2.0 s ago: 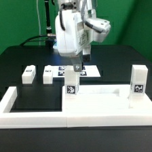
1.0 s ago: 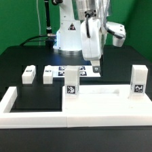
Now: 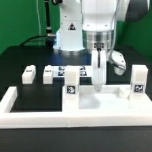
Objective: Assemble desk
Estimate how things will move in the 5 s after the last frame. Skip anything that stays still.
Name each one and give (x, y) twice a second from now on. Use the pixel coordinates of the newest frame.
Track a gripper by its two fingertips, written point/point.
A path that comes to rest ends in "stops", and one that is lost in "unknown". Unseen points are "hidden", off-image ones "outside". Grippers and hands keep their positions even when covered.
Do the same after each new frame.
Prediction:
white desk top with two legs: (104, 98) (104, 98) (104, 98) (104, 98) (104, 98) (101, 96) (97, 94) (96, 93) (95, 92) (96, 91) (94, 90)
gripper: (98, 81)/(99, 90) (97, 85)/(97, 95) (97, 89)/(97, 90) (97, 89)/(98, 90) (97, 89)/(98, 90) (88, 87)/(89, 88) (83, 86)/(84, 88) (73, 87)/(75, 88) (69, 90)/(72, 90) (69, 91)/(71, 91) (71, 94)/(73, 93)

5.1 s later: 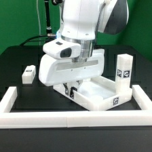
white desk top with two legs: (94, 90) (92, 91) (82, 90) (82, 92) (88, 93) (94, 95) (101, 97) (104, 98) stops
gripper: (70, 94)/(72, 93) (80, 98)/(81, 97) (78, 99)/(78, 98) (82, 102)/(81, 101) (89, 102)/(89, 101) (104, 107)/(103, 106) (106, 110)/(105, 109) (105, 112)/(103, 107) (105, 115)/(101, 105) (104, 114)/(100, 104) (77, 81)/(79, 73)

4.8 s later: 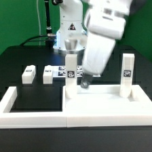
gripper: (88, 90)/(87, 81) (74, 81)/(83, 75) (28, 67)/(48, 64) (21, 66)/(47, 67) outside/(23, 68) outside/(22, 69) (10, 67)/(31, 66) (17, 71)/(37, 71) (19, 72)/(39, 73) (25, 70)/(45, 71) (30, 73)/(49, 73)

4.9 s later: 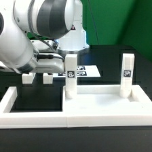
gripper: (29, 73)/(48, 73) (30, 74)/(49, 75) (30, 74)/(49, 75) (31, 68)/(50, 69) (33, 72)/(52, 73) (34, 73)/(52, 74) (34, 73)/(52, 74) (36, 69)/(54, 70) (36, 73)/(54, 74) (36, 75)/(54, 76) (39, 75)/(51, 76)

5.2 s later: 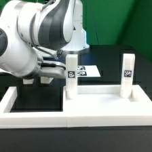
white desk leg: (48, 75) (45, 68) (47, 58) (65, 39) (78, 41) (99, 38) (118, 40) (126, 47) (132, 56) (138, 65) (138, 67)
gripper: (41, 75)/(49, 76) (41, 75)/(49, 76) (38, 54)/(46, 54) (58, 33)/(67, 33) (76, 30)/(86, 30) (93, 23)/(104, 23) (112, 19)/(125, 18) (121, 24)/(134, 23) (130, 35)/(143, 34) (133, 42)/(147, 42) (135, 44)/(148, 44)

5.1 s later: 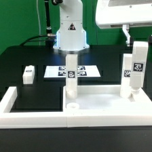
white desk leg: (138, 67) (141, 73) (140, 77) (139, 80) (141, 82) (141, 83) stops
gripper: (135, 44)/(148, 44) (138, 52)/(151, 52) (137, 53)/(149, 53) (135, 56)/(148, 57) (138, 60)/(151, 60) (139, 63)/(151, 63) (139, 63)/(151, 63) (137, 63)/(150, 63) (130, 63)/outside (129, 63)/outside (122, 57)/(151, 58)

